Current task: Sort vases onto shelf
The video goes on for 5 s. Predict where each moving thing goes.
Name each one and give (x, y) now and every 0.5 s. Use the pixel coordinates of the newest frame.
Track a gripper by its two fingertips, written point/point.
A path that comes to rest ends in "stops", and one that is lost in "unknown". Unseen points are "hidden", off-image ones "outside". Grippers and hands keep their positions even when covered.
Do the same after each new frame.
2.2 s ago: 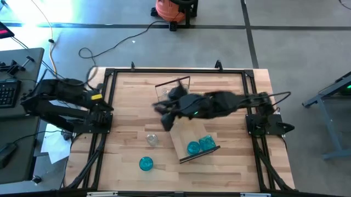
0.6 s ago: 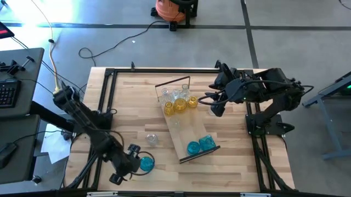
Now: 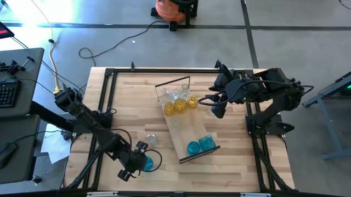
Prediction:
round blue glass vase: (146, 164) (146, 165) (147, 165) (147, 165) (147, 164) (148, 164) hidden hidden hidden (152, 163) (157, 161)
robot's left gripper: (144, 165)/(141, 170) (147, 163)/(142, 169) (150, 159)/(147, 165) (147, 165)/(143, 171) (148, 165)/(144, 171) (147, 164)/(143, 170) (147, 166)/(143, 171) (150, 161)/(147, 167) (151, 161)/(150, 165) (152, 162)/(152, 163) (156, 163)/(156, 163)
robot's right gripper: (206, 95)/(209, 90) (206, 96)/(209, 90) (207, 96)/(210, 90) (207, 98)/(210, 92) (207, 98)/(210, 93) (208, 102)/(210, 96) (208, 99)/(211, 93) (208, 102)/(211, 96) (216, 105)/(218, 98) (216, 101)/(219, 95) (216, 102)/(219, 95)

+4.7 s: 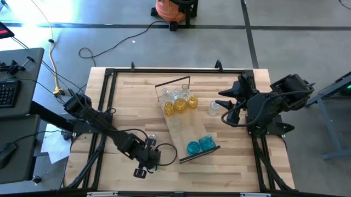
round blue glass vase: (152, 163) (160, 160) (166, 156) (174, 154) (177, 153) (179, 153) (182, 153) stops
robot's left gripper: (153, 162)/(153, 163) (158, 161)/(158, 162) (165, 156)/(165, 157) (172, 152)/(171, 153) (176, 150)/(175, 151) (177, 154)/(177, 155) (179, 154)/(179, 155) stops
robot's right gripper: (216, 101)/(219, 95) (216, 103)/(219, 97) (217, 106)/(219, 99) (220, 105)/(222, 98) stops

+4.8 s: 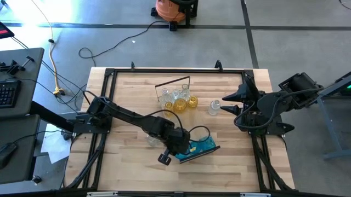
robot's left gripper: (179, 153)/(179, 154) (181, 152)/(179, 155) (183, 153)/(181, 156) (179, 145)/(178, 148) (177, 143)/(177, 143) (173, 147)/(173, 147) (176, 149)/(176, 149) (178, 150)/(178, 150) (178, 146)/(178, 146) (171, 129)/(171, 129) (147, 126)/(147, 126)

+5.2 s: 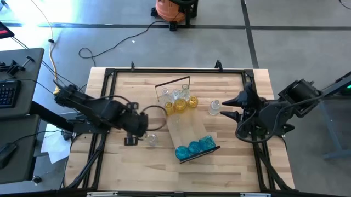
robot's left gripper: (141, 127)/(141, 127) (123, 112)/(123, 112) (144, 138)/(144, 138) (151, 144)/(151, 148) (151, 137)/(150, 144) (152, 140)/(151, 146) (153, 141)/(152, 146) (152, 142)/(152, 145) (156, 143)/(155, 146) (156, 141)/(155, 147) (162, 126)/(162, 133)
robot's right gripper: (221, 112)/(222, 105) (220, 109)/(222, 102) (219, 106)/(221, 99) (218, 107)/(221, 100) (218, 107)/(221, 101) (218, 107)/(221, 101) (218, 107)/(221, 101) (218, 107)/(221, 101) (218, 107)/(221, 101) (219, 109)/(221, 103) (196, 116)/(196, 110)

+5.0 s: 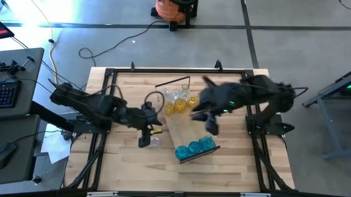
robot's left gripper: (162, 126)/(162, 133) (134, 104)/(135, 110) (127, 92)/(128, 97) (136, 99)/(138, 104) (130, 92)/(132, 97) stops
robot's right gripper: (196, 116)/(196, 110) (169, 133)/(168, 127) (160, 151)/(158, 146) (158, 152)/(155, 147) (155, 147)/(154, 142) (158, 148)/(156, 143) (156, 148)/(155, 143) (157, 148)/(156, 144) (162, 145)/(161, 140) (163, 144)/(162, 139) (162, 142)/(162, 142)

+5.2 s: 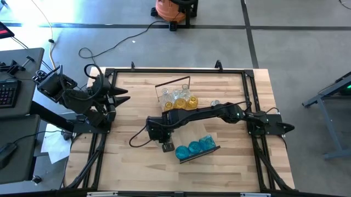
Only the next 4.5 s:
clear glass vase: (157, 142) (158, 142) (160, 143) (161, 144) (162, 140) (176, 131) (186, 119) (195, 118) (198, 119) (198, 119)
robot's right gripper: (162, 142)/(162, 142) (164, 143)/(164, 143) (166, 143)/(166, 143) (164, 146)/(164, 146) (163, 140)/(163, 140) (174, 130)/(174, 130) (192, 117)/(192, 117) (200, 119)/(200, 119) (215, 110)/(215, 110) (205, 115)/(205, 115)

